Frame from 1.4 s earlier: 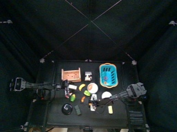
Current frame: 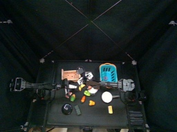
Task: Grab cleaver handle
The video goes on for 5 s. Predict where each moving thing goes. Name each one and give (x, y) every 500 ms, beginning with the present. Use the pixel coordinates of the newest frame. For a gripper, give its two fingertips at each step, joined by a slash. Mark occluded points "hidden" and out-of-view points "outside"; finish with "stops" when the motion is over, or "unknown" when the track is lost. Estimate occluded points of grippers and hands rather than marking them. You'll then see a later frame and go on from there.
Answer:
right gripper: (80, 84)/(92, 76) (80, 84)/(93, 78) (81, 84)/(93, 78) (81, 83)/(93, 77) (81, 83)/(93, 77) (81, 83)/(93, 77) (80, 82)/(93, 76) (82, 83)/(94, 77) stops

